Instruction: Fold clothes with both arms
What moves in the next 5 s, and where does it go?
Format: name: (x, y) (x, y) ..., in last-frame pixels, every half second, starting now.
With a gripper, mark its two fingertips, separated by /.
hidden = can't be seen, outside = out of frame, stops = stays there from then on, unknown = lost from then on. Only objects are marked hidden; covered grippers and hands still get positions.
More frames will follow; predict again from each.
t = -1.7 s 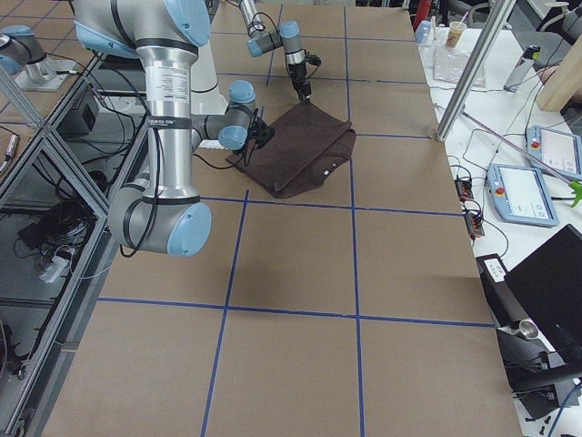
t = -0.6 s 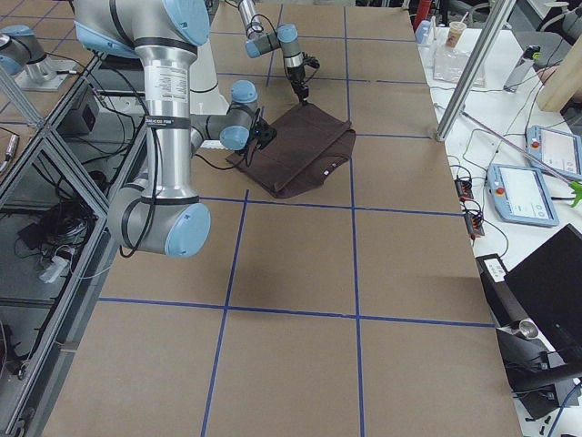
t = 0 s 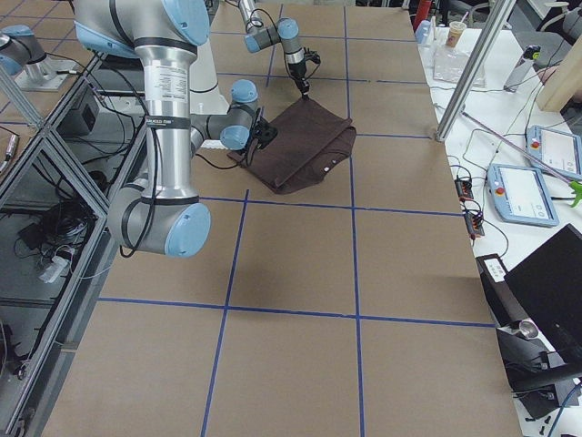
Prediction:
dark brown T-shirt: (297, 147) (311, 142) (326, 137) (334, 134) stops
robot's left gripper: (306, 99)/(306, 99) (343, 93)/(343, 93) (382, 99)/(383, 100) (379, 97)/(384, 100) (357, 81)/(364, 83) (353, 78)/(360, 80) stops
robot's right gripper: (261, 141)/(246, 155) (267, 136)/(252, 152) (276, 134)/(261, 150) (286, 131)/(272, 147) (288, 129)/(280, 144) (283, 134)/(282, 148) (280, 144)/(281, 156) (277, 161)/(280, 174) (283, 148)/(283, 162) (290, 138)/(279, 151) (290, 142)/(280, 151)

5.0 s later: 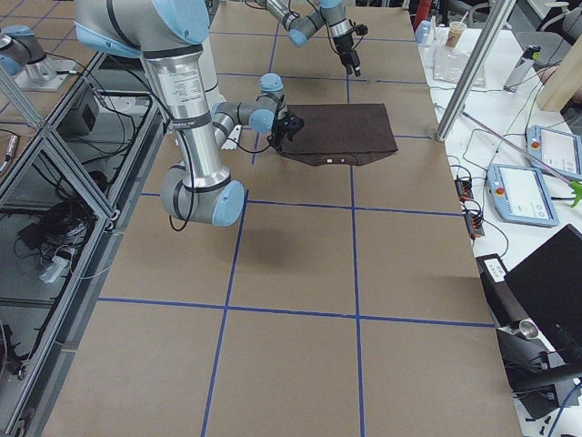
robot's left gripper: (351, 75)/(358, 76) (351, 75)/(358, 76) (351, 75)/(358, 76) (351, 75)/(359, 76) (350, 75)/(358, 76) (346, 75)/(355, 76) (308, 83)/(316, 83) (283, 98)/(290, 101) (276, 104)/(282, 108) (277, 107)/(280, 109) (277, 104)/(277, 104)
robot's right gripper: (290, 142)/(280, 151) (290, 144)/(280, 153) (289, 145)/(280, 154) (289, 147)/(281, 154) (286, 150)/(284, 152) (286, 145)/(285, 146) (284, 140)/(283, 141) (282, 140)/(281, 141) stops

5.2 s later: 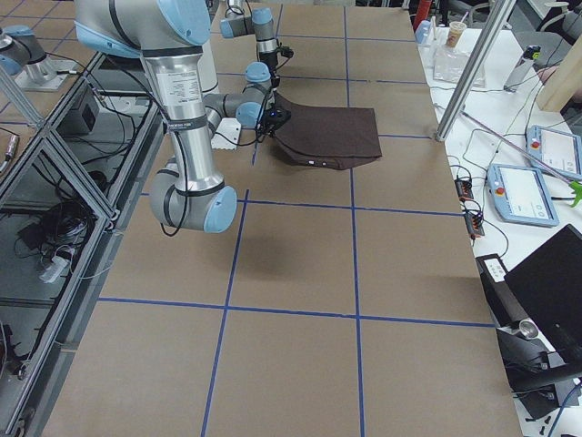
dark brown T-shirt: (326, 136) (330, 137) (335, 137) (339, 137) stops
robot's left gripper: (275, 97)/(275, 97) (286, 83)/(287, 83) (318, 81)/(318, 81) (348, 93)/(349, 93) (374, 88)/(380, 92) (361, 71)/(364, 77) (364, 25)/(359, 33) outside/(352, 2) outside/(339, 1) stops
robot's right gripper: (273, 135)/(272, 136) (285, 122)/(284, 123) (321, 123)/(320, 123) (352, 133)/(351, 134) (390, 139)/(380, 149) (390, 159)/(376, 176) (388, 217)/(383, 241) (371, 254)/(373, 284) (339, 264)/(341, 294) (335, 257)/(337, 287) (332, 258)/(334, 288)

